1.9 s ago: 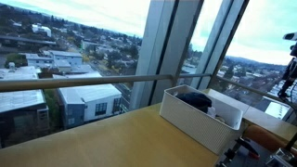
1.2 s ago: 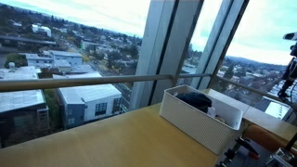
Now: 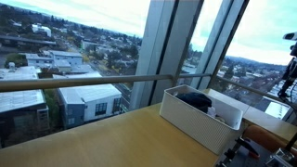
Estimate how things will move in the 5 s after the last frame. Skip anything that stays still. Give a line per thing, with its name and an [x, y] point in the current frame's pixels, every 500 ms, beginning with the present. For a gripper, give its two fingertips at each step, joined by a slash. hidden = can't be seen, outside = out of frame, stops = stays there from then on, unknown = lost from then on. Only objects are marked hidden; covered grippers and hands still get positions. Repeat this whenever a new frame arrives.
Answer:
dark navy garment: [194, 103] [194, 103] [194, 103] [194, 103] [194, 103] [194, 103] [193, 104] [194, 104] [195, 103] [198, 101] [199, 91]
lilac patterned garment: [205, 111] [205, 111] [205, 111] [205, 111] [205, 111] [205, 111] [205, 112] [206, 113] [207, 112] [208, 109] [207, 100]
gripper: [285, 80]/[288, 85] [285, 80]/[288, 85] [285, 80]/[288, 85] [271, 74]/[274, 81] [238, 68]/[237, 74] [212, 82]/[209, 87] [204, 102]/[199, 107] [204, 114]/[198, 119] [205, 114]/[203, 115] [206, 110]/[206, 110] [205, 88]/[205, 88]

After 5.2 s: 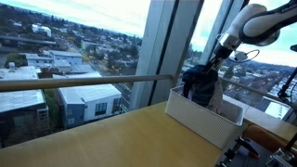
dark navy garment: [200, 84] [200, 47] [197, 19] [176, 18] [168, 26] [171, 35] [173, 43] [170, 72] [166, 103] [163, 135] [162, 137]
lilac patterned garment: [207, 95] [200, 72] [186, 52] [158, 56] [153, 62] [161, 65] [170, 68] [175, 88] [178, 109] [182, 131] [182, 133]
gripper: [205, 75]/[205, 75] [204, 37]/[204, 37] outside outside outside outside [176, 12]/[176, 12] [175, 43]/[175, 43] [178, 73]/[178, 73] [181, 77]/[178, 80] [190, 62]/[183, 68]

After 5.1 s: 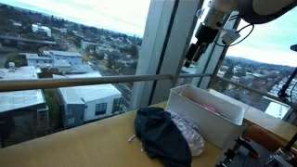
peach and beige cloth: [208, 114] [208, 114] [208, 114] [208, 114] [205, 115] [203, 114] [201, 112] [197, 100] [195, 73] [194, 52] [193, 43]
pink cloth: [208, 110] [208, 110] [208, 110] [208, 111] hidden hidden hidden hidden hidden [168, 55] [159, 52]
gripper: [194, 61]/[186, 67] [206, 71]/[198, 75] [210, 90]/[203, 95] [210, 107]/[203, 113] [207, 117]/[201, 123] [204, 117]/[200, 122] [203, 118]/[202, 119] [201, 101]/[201, 101] [200, 68]/[200, 68] [203, 26]/[203, 26] [198, 23]/[198, 23]

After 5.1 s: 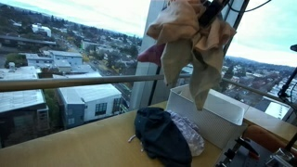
white ribbed basket: [205, 116] [205, 116] [205, 116] [205, 116] [205, 116] [205, 116] [205, 116] [204, 115] [200, 113] stops
peach and beige cloth: [193, 42] [191, 102] [182, 127] [182, 130] stops
pink cloth: [158, 51] [159, 103] [156, 110] stops
gripper: [197, 31]/[197, 31] [193, 84]/[193, 84] [199, 79]/[196, 84] [212, 72]/[206, 78] [222, 95]/[216, 102] [231, 120]/[228, 130] [228, 125]/[225, 135] [221, 126]/[219, 136] [213, 127]/[212, 134] [208, 125]/[208, 126] [203, 105]/[203, 105]

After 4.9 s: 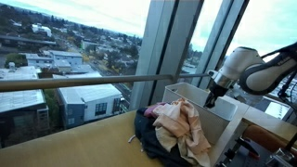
brown plush toy: hidden hidden hidden hidden hidden hidden hidden hidden [201, 102] [195, 86] [184, 93]
gripper: [204, 111]/[204, 111] [202, 86]/[202, 87] [203, 87]/[202, 92] [205, 102]/[202, 110] [210, 114]/[205, 121] [209, 119]/[205, 124] [207, 120]/[206, 122] [206, 120]/[206, 120] [201, 107]/[201, 107] [195, 83]/[195, 83] [181, 90]/[181, 90]

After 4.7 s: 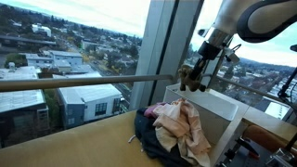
brown plush toy: [190, 79] [178, 105] [151, 130] [140, 141] stops
off-white towel: hidden hidden hidden hidden hidden hidden hidden hidden hidden [187, 84] [177, 75]
gripper: [189, 81]/[189, 81] [176, 104]/[176, 104] [173, 101]/[171, 107] [195, 80]/[192, 85] [207, 91]/[205, 95] [200, 104]/[198, 108] [194, 115]/[192, 120] [191, 121]/[190, 123] [189, 113]/[189, 113] [189, 81]/[189, 81] [185, 54]/[185, 54]

